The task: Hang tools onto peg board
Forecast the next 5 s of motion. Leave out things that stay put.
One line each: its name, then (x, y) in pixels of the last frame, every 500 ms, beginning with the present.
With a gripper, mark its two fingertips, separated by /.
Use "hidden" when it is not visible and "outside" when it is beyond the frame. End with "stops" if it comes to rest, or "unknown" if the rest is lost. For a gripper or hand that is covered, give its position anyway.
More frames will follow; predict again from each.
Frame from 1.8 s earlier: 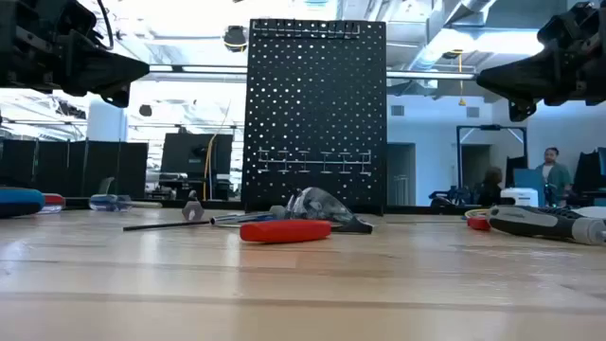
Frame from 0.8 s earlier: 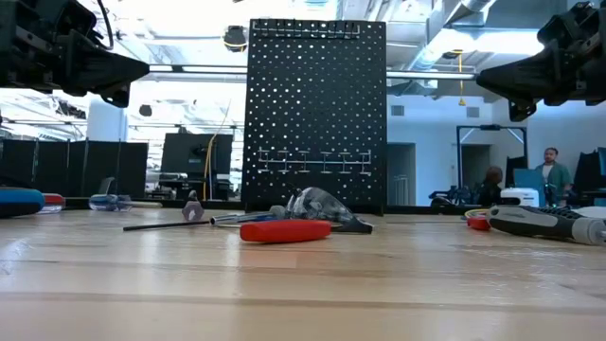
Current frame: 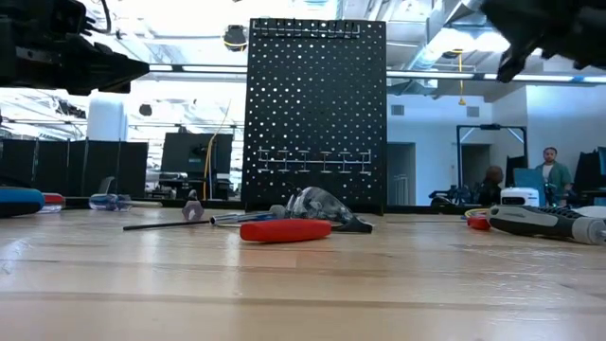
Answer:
clear safety glasses: (328, 210) (328, 210) (328, 210) (318, 209) (315, 208) (320, 160) (328, 86) (337, 11) (347, 14) (363, 21) (365, 32)
black screwdriver with silver shaft: (347, 216) (347, 216) (347, 216) (347, 216) (347, 216) (352, 214) (365, 213) (383, 212) stops
robot's left gripper: (147, 77)/(147, 77) (147, 75)/(147, 75) (143, 63)/(143, 63) (136, 49)/(136, 49) (136, 53)/(136, 53) (136, 53)/(136, 53) (137, 49)/(137, 49) (137, 50)/(137, 50) (136, 56)/(136, 56) stops
robot's right gripper: (480, 3)/(475, 10) (410, 105)/(410, 116) (398, 148)/(387, 162) (343, 217)/(340, 217) (325, 221)/(326, 222) (328, 236)/(328, 235) (342, 83)/(342, 83) (339, 26)/(339, 25) (350, 36)/(350, 35) (370, 39)/(370, 39) (375, 54)/(375, 53)

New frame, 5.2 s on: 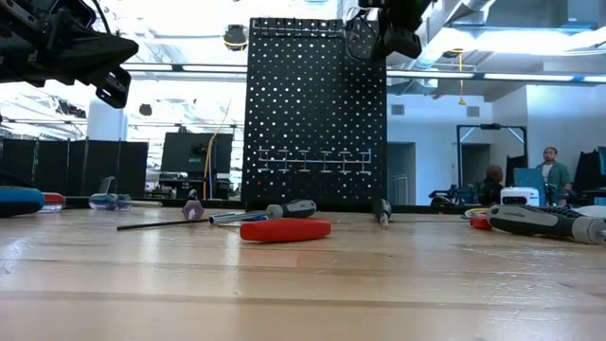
clear safety glasses: (365, 36) (365, 44) (381, 81) (409, 138) (437, 195) (443, 207) (442, 206) (419, 131) (398, 84) (383, 67) (368, 51)
robot's right gripper: (373, 60)/(373, 60) (377, 72)/(377, 72) (381, 80)/(381, 76) (388, 90)/(386, 82) (452, 176)/(449, 172) (440, 207)/(447, 204) (448, 221)/(453, 220) (448, 179)/(448, 179) (368, 45)/(369, 45) (364, 47)/(364, 47) (368, 67)/(369, 67)

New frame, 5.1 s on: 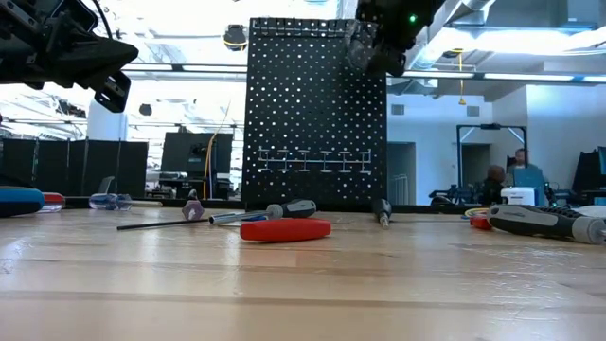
clear safety glasses: (365, 47) (357, 36) (362, 35) (363, 40) (363, 45) (363, 47) (352, 63) (298, 136) (255, 193) (252, 189) (243, 189)
robot's right gripper: (368, 70)/(369, 70) (363, 66)/(364, 66) (366, 51)/(366, 51) (369, 68)/(369, 68) (368, 75)/(368, 75) (367, 77)/(367, 76) (365, 83)/(367, 73) (373, 87)/(375, 75) (348, 103)/(344, 102) (262, 174)/(261, 166) (251, 188)/(251, 177)

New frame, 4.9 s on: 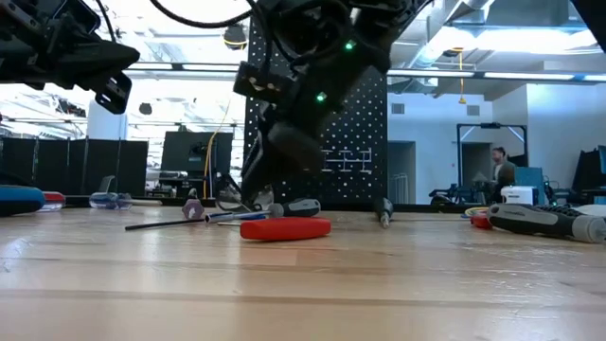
clear safety glasses: (243, 189) (243, 188) (248, 187) (235, 193) (239, 193) (239, 193) (237, 193) (237, 192) (240, 191) (251, 182) (298, 99)
robot's right gripper: (250, 189)/(250, 177) (223, 164)/(225, 158) (223, 183)/(223, 179) (272, 190)/(270, 187) (280, 163)/(285, 160) (236, 149)/(240, 149) (240, 128)/(241, 129) (279, 164)/(285, 165) (273, 201)/(276, 202) (278, 173)/(278, 174) (321, 100)/(321, 101)

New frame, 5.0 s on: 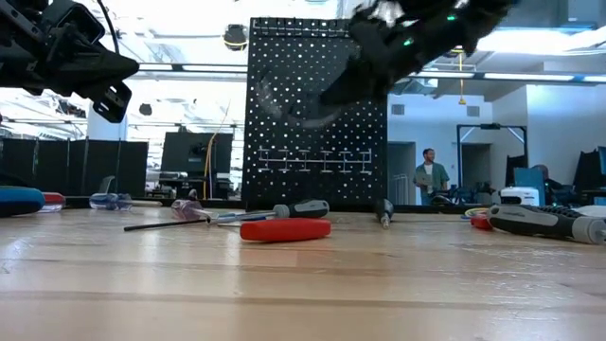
clear safety glasses: (298, 99) (355, 17) (359, 27) (361, 38) (365, 46) (366, 45) (366, 44) (366, 47) stops
robot's right gripper: (321, 100)/(321, 101) (361, 30)/(361, 31) (367, 37)/(368, 38) (371, 41)/(372, 43) (379, 62)/(380, 65) (377, 61)/(382, 76) (373, 49)/(377, 66) (380, 80)/(386, 93) (387, 117)/(395, 127) (378, 161)/(393, 175) (362, 205)/(384, 210)

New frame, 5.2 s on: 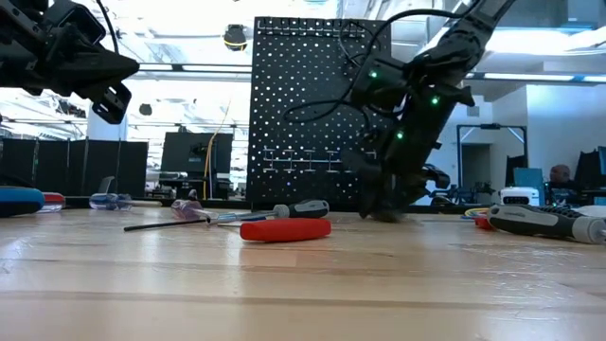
black screwdriver with silver shaft: (384, 212) (370, 154) (355, 96) (343, 48) (343, 39) (343, 31) (343, 29) (343, 48) (343, 63) (341, 71) (342, 78)
robot's left gripper: (136, 77)/(136, 77) (136, 77)/(136, 77) (151, 74)/(151, 74) (225, 79)/(223, 76) (336, 90)/(341, 84) (346, 68)/(350, 62) (347, 77)/(347, 77) (342, 96)/(342, 96) (338, 110)/(338, 110) (335, 120)/(335, 120) (334, 123)/(334, 123)
robot's right gripper: (363, 218)/(386, 219) (364, 210)/(374, 209) (331, 69)/(336, 77) outside outside outside outside outside/(329, 8) outside/(353, 0) (348, 1)/(352, 9) (341, 8)/(349, 26)

